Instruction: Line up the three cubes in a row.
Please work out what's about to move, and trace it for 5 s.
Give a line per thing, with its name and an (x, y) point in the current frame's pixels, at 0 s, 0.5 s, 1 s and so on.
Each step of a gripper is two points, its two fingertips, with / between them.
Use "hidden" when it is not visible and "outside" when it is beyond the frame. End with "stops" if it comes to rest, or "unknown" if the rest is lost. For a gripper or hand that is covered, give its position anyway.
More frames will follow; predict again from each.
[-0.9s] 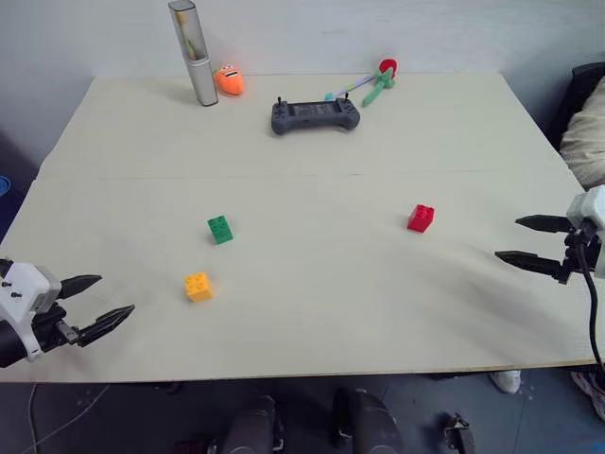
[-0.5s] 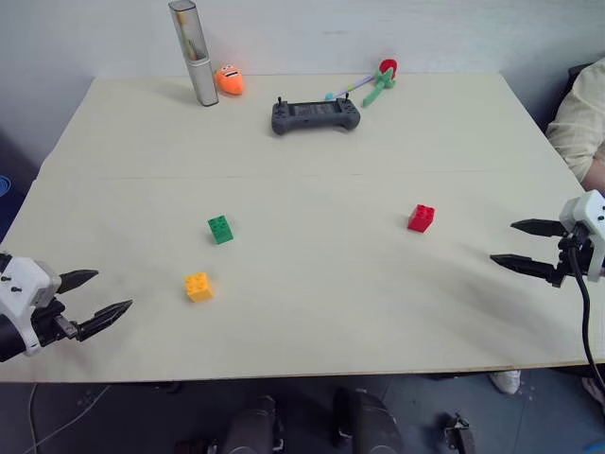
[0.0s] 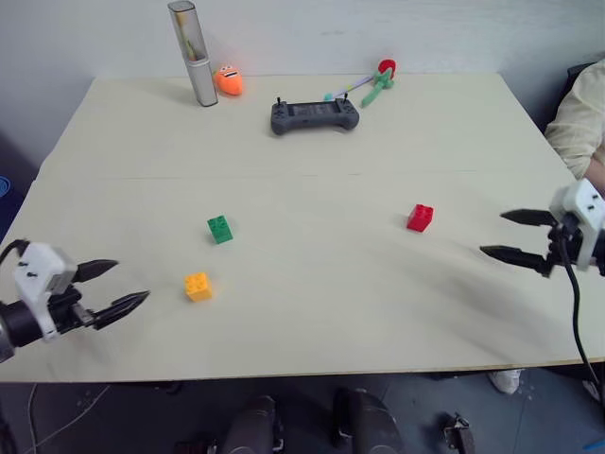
red toy brick: (421, 219) (416, 217) (413, 225) (386, 268) (370, 298) (364, 303) stops
green toy brick: (220, 230) (214, 231) (217, 230) (223, 228) (227, 226) (228, 226) (228, 226) (232, 226) (232, 226) (230, 225) (255, 236)
left gripper: (119, 262)/(150, 291) (251, 241)/(252, 295) (263, 245)/(263, 301) (267, 266)/(260, 323) (281, 270)/(270, 327) (284, 265)/(274, 321) (272, 265)/(267, 318) (160, 248)/(188, 283) (207, 204)/(226, 239) (227, 208)/(240, 234) (257, 224)/(264, 249)
right gripper: (500, 215)/(479, 248) (431, 196)/(419, 228) (416, 212)/(406, 236) (386, 256)/(386, 277) (370, 284)/(371, 308) (362, 289)/(364, 315) (357, 273)/(364, 318) (377, 230)/(373, 278) (367, 236)/(362, 287) (368, 227)/(359, 279) (375, 259)/(374, 313)

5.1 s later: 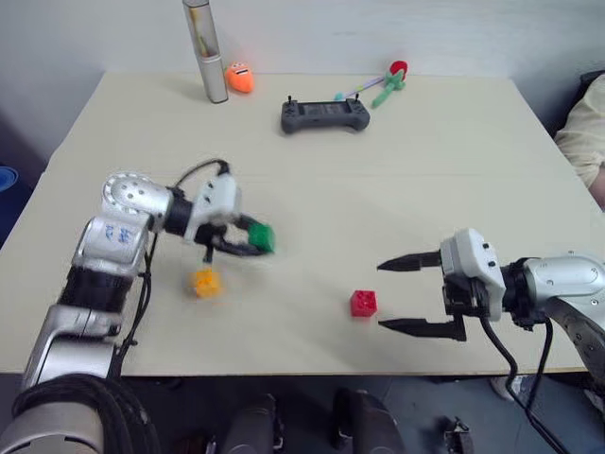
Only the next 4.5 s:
green toy brick: (262, 238) (288, 296) (298, 297) stops
yellow toy brick: (208, 281) hidden (208, 281) (208, 281) (208, 281) (210, 279) (208, 279) (214, 280) (217, 284) (220, 288)
left gripper: (264, 227)/(269, 253) (295, 285)/(295, 309) (303, 286)/(302, 311) (304, 287)/(303, 315) (224, 248)/(231, 287) (204, 256)/(218, 290) (210, 267)/(221, 290) (216, 267)/(223, 294) (218, 267)/(217, 302) (220, 267)/(212, 309)
right gripper: (376, 268)/(378, 323) (380, 284)/(387, 341) (393, 273)/(393, 324) (394, 270)/(391, 320) (391, 254)/(389, 303) (386, 250)/(384, 300) (385, 254)/(383, 303) (386, 258)/(385, 308) (391, 261)/(389, 311) (395, 265)/(394, 315)

